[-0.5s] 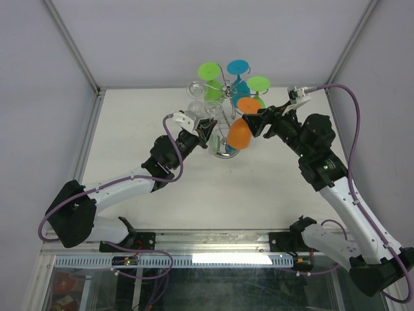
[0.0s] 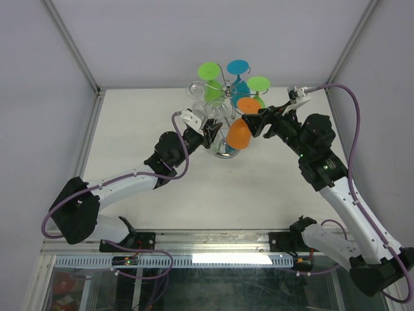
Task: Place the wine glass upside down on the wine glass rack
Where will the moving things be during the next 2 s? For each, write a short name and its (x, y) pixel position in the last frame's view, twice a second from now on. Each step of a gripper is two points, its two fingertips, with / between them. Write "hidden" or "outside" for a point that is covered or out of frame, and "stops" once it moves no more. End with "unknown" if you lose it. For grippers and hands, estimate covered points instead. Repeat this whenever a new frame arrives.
robot's left gripper: (218, 120)/(222, 123) (206, 117)/(223, 129) (159, 113)/(185, 120) (127, 125)/(154, 123) (123, 130)/(150, 128)
robot's right gripper: (243, 115)/(258, 110) (247, 115)/(265, 109) (261, 125)/(285, 117) (276, 136)/(301, 132) (273, 139)/(297, 136)

